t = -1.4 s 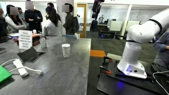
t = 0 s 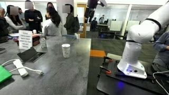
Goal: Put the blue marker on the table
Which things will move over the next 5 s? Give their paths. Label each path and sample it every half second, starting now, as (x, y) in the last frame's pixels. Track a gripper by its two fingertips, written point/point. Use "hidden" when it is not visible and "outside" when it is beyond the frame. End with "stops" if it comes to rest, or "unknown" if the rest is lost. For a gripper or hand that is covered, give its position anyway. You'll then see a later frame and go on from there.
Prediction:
gripper: (89, 22)/(86, 23) (81, 31)/(76, 32) (76, 38)/(70, 39) (72, 42)/(67, 43) (70, 43)/(64, 43) (68, 45)/(64, 45) (67, 47)/(63, 47) (67, 48)/(64, 48) stops

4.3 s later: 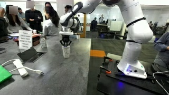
blue and white marker: hidden hidden hidden (66, 40) (68, 32) (78, 37) (80, 44) (80, 49) (77, 55) (76, 60) (76, 60)
gripper: (67, 49)/(65, 49) (66, 49)/(65, 49) (66, 46)/(65, 46) (67, 40)/(65, 40) (69, 31)/(67, 31) (78, 35)/(77, 35) (81, 43)/(79, 44) (81, 50)/(80, 50) (78, 55)/(77, 56) (77, 52)/(71, 54) (76, 45)/(68, 47)

